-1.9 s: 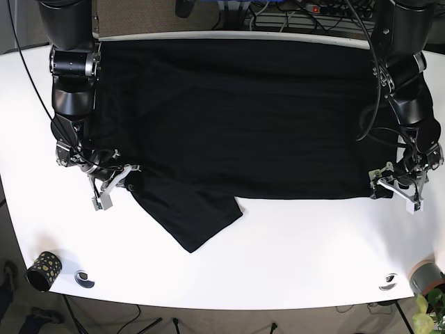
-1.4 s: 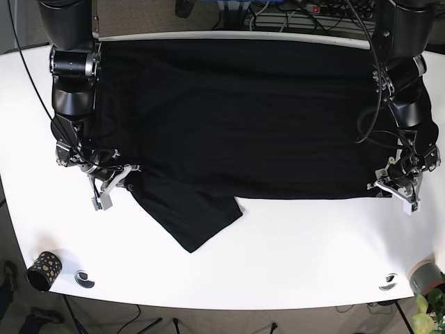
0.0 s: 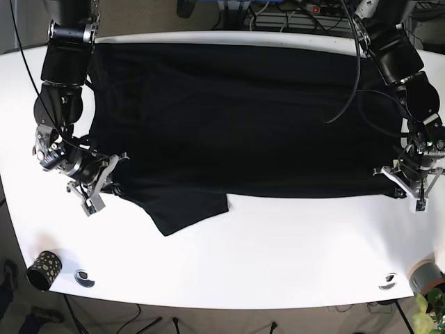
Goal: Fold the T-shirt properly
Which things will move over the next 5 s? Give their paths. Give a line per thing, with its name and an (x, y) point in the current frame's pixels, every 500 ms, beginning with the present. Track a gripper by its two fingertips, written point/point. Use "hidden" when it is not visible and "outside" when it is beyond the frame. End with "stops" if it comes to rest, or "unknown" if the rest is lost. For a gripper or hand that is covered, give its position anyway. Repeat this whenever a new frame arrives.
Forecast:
black T-shirt: (243, 124) (240, 110) (236, 95) (235, 90) (235, 89) stops
robot's left gripper: (401, 195)/(400, 195) (402, 153)/(401, 153) (402, 121)/(401, 121) (410, 114)/(386, 109) (412, 130)/(385, 124) (389, 114)/(364, 106) (387, 112)/(362, 105) stops
robot's right gripper: (123, 189)/(121, 190) (104, 154)/(103, 155) (105, 110)/(104, 110) (120, 89)/(94, 97) (120, 107)/(89, 115) (145, 140)/(116, 149) (164, 143)/(137, 152) (169, 144)/(158, 148) (148, 140)/(147, 140) (146, 105)/(145, 105) (119, 90)/(118, 90)

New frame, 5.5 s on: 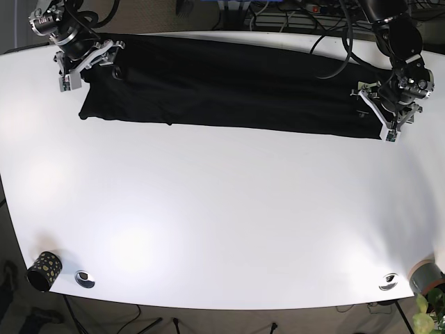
black T-shirt: (233, 87) (233, 87) (232, 108) (232, 122) (233, 126) (233, 126) (233, 126) (234, 126) (220, 126) (202, 127) (194, 127)
robot's left gripper: (384, 113)/(360, 107) (384, 113)/(360, 107) (380, 118)/(356, 113) (372, 144)/(348, 139) (409, 139)/(384, 137) (402, 122)/(377, 121) (389, 127)/(366, 128) (376, 124)/(373, 124) (351, 141)/(347, 140) (279, 146)/(275, 143) (253, 141)/(249, 138)
robot's right gripper: (122, 77)/(96, 79) (162, 73)/(136, 81) (152, 101)/(128, 106) (142, 133)/(120, 136) stops

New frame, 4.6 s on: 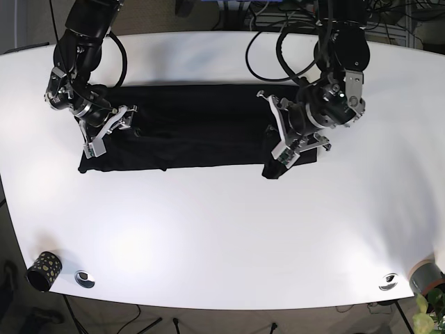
black T-shirt: (198, 127) (193, 127) (193, 127) (192, 127) (192, 127) (192, 127) (191, 127) (192, 127) (179, 129) (163, 149) (182, 148)
robot's left gripper: (271, 142)/(267, 139) (250, 139)/(246, 136) (240, 144)/(217, 121) (254, 163)/(229, 141) (305, 145)/(297, 141) (311, 126)/(311, 125) (307, 124)/(306, 123) (303, 123)/(302, 123) (287, 122)/(287, 122) (248, 135)/(248, 134) (229, 132)/(229, 132)
robot's right gripper: (142, 133)/(120, 136) (143, 133)/(120, 136) (143, 133)/(120, 136) (142, 134)/(120, 136) (110, 152)/(88, 151) (89, 144)/(72, 137) (95, 135)/(79, 128) (123, 134)/(106, 131) (101, 139)/(99, 139) (109, 162)/(106, 163) (160, 154)/(157, 156)

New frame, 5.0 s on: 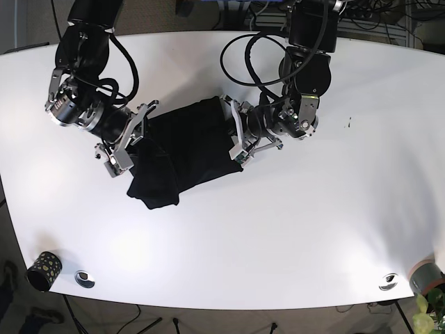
robot's left gripper: (229, 132)/(229, 132) (229, 132)/(228, 132) (228, 132)/(228, 132) (239, 156)/(239, 156) (333, 148)/(333, 148) (339, 138)/(336, 137) (332, 131)/(328, 129) (332, 129)/(328, 128) (326, 128)/(323, 127) (315, 122)/(311, 120) (309, 124)/(306, 122)
robot's right gripper: (160, 154)/(157, 156) (171, 159)/(163, 163) (205, 145)/(175, 163) (199, 151)/(168, 171) (207, 134)/(180, 159) (234, 139)/(208, 171) (236, 152)/(230, 160) (232, 175)/(231, 177) (239, 200)/(237, 201) (252, 200)/(251, 202) (261, 202)/(231, 225)

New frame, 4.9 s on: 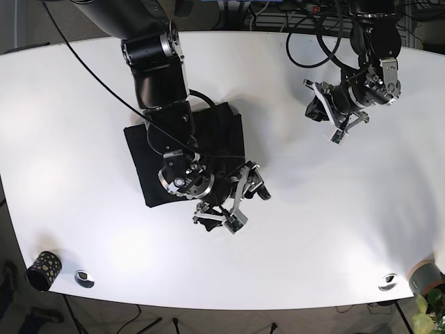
black T-shirt: (187, 155) (188, 155) (189, 155) (189, 154) (215, 153) (231, 154) (240, 152) (270, 148) (273, 144) stops
robot's left gripper: (314, 121)/(310, 120) (268, 148)/(265, 144) (219, 150)/(216, 147) (227, 138)/(224, 136) (258, 154)/(255, 152) (285, 182)/(282, 179) (283, 158)/(278, 153) (285, 162)/(276, 157) (310, 148)/(301, 144) (304, 137)/(295, 134) (295, 127)/(287, 123)
robot's right gripper: (262, 198)/(235, 218) (199, 217)/(167, 232) (161, 203)/(150, 206) (162, 183)/(154, 184) (160, 176)/(152, 179) (159, 189)/(150, 194) (184, 148)/(177, 154) (235, 116)/(228, 123) (230, 152)/(222, 160) (250, 165)/(242, 171) (225, 177)/(218, 182)

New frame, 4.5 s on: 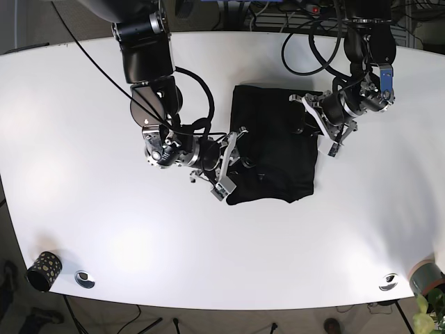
black T-shirt: (273, 144) (271, 144) (269, 143) (268, 143) (268, 143) (268, 144) (266, 146) (266, 148) (295, 153) (331, 159) (367, 151)
robot's left gripper: (304, 137)/(295, 134) (295, 127)/(287, 123) (294, 126)/(286, 121) (294, 125)/(286, 120) (294, 125)/(286, 119) (290, 154)/(281, 148) (292, 190)/(265, 187) (260, 178)/(229, 172) (273, 158)/(244, 153) (320, 158)/(292, 153) (386, 147)/(363, 141)
robot's right gripper: (250, 165)/(242, 171) (225, 177)/(218, 182) (230, 192)/(222, 197) (253, 185)/(245, 189) (234, 227)/(226, 229) (215, 210)/(207, 214) (170, 200)/(162, 203) (160, 201)/(151, 204) (162, 196)/(153, 199) stops

